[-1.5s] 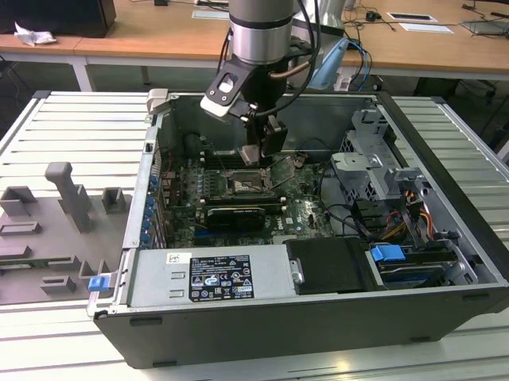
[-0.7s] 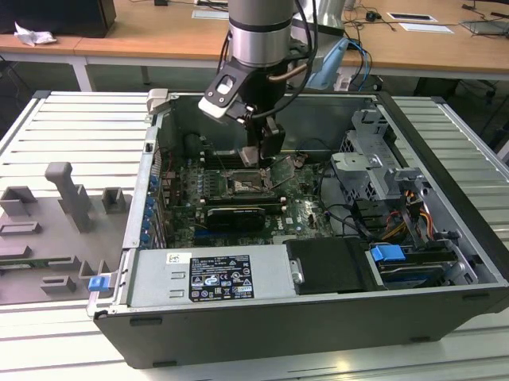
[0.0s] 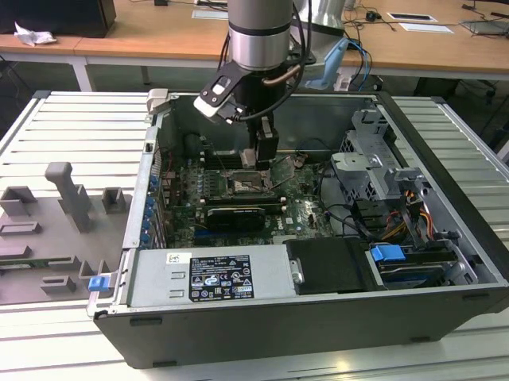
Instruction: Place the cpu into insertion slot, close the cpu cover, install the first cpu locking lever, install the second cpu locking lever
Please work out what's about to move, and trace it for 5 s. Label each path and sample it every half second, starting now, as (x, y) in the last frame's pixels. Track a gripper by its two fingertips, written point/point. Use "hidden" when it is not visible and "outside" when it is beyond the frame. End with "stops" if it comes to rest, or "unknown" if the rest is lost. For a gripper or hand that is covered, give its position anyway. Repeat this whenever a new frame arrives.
square silver CPU: (254, 158) (254, 159) (254, 161) (253, 163) (252, 166) (250, 168) (249, 173) (247, 177) (247, 180) stops
gripper: (262, 172)/(257, 155) (261, 174)/(257, 156) (261, 176)/(258, 159) (260, 181)/(257, 164) (259, 182)/(255, 165) (255, 182)/(251, 165) (254, 185)/(250, 168) (251, 190)/(248, 174) stops

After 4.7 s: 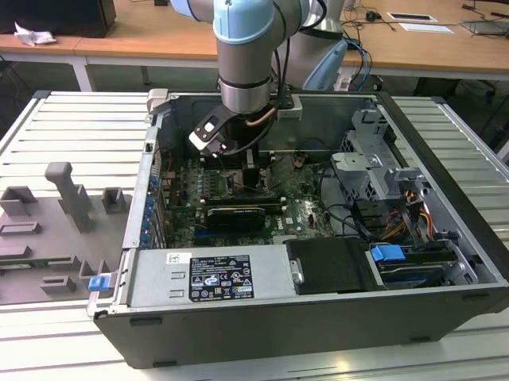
gripper: (250, 193)/(248, 177) (250, 194)/(248, 178) (250, 195)/(248, 178) (250, 193)/(248, 174) (251, 192)/(248, 173) (251, 187)/(250, 178) (250, 182)/(250, 182) stops

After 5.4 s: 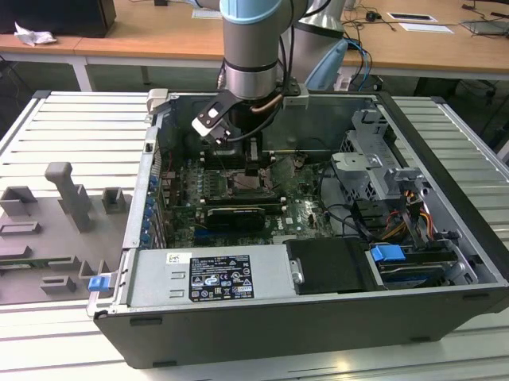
gripper: (252, 178)/(252, 178) (252, 176)/(252, 175) (252, 174)/(252, 174) (252, 172)/(252, 172) (253, 170)/(252, 170) (253, 168)/(253, 168) (253, 168)/(253, 167) (256, 166)/(256, 166) (257, 161)/(257, 161) (257, 158)/(257, 157) (262, 157)/(262, 157)

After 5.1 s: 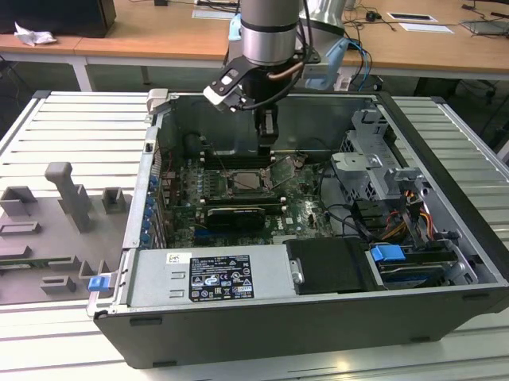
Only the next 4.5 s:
gripper: (264, 157)/(264, 157) (272, 157)/(272, 157) (276, 160)/(276, 160) (280, 161)/(279, 161) (293, 163)/(293, 162) (297, 163)/(297, 163) (302, 164)/(302, 164) (303, 166)/(303, 166) (300, 167)/(300, 167) (291, 167)/(291, 167)

